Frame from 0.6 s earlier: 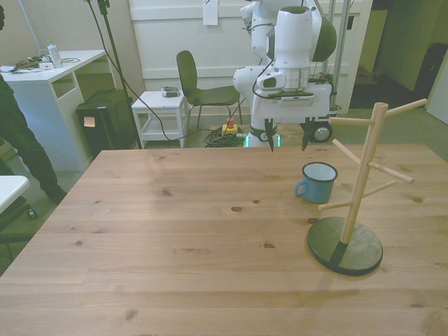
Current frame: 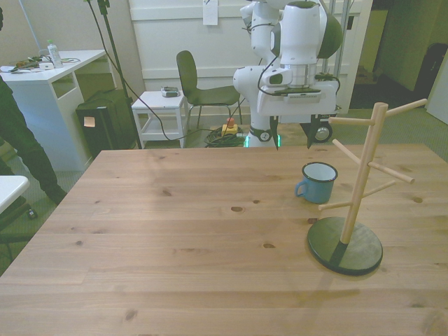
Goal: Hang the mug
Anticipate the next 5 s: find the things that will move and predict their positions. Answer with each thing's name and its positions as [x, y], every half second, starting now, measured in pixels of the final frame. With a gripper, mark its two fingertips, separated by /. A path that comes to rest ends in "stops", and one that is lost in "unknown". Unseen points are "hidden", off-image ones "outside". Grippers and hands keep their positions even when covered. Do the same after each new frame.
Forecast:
blue enamel mug: [317, 183] [317, 183] [317, 183] [317, 183] [317, 183] [317, 183] [317, 183] [318, 183] [318, 178] [313, 163] [312, 144]
robot gripper: [277, 149]/[308, 148] [294, 155]/[325, 155] [310, 162]/[342, 162] [316, 170]/[346, 170] [322, 178]/[351, 178] [325, 182]/[353, 182] [327, 183]/[348, 184] [330, 185]/[339, 186] [330, 179]/[334, 179] [325, 165]/[328, 165] [325, 145]/[329, 145]

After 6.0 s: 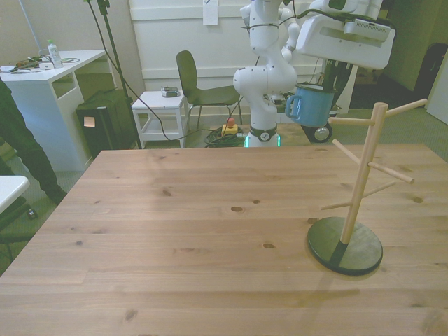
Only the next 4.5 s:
blue enamel mug: [311, 105] [317, 111] [324, 117] [334, 121] [339, 126] [341, 128] [345, 131] [353, 138] [349, 153] [334, 171]
robot gripper: [326, 105]/[330, 106] [334, 110]/[338, 111] [341, 115]/[346, 116] [351, 119]/[356, 120] [357, 124]/[361, 125] [359, 127]/[363, 127] [363, 129]/[367, 130] [372, 136]/[376, 137] [371, 141]/[380, 142] [361, 143]/[377, 146]

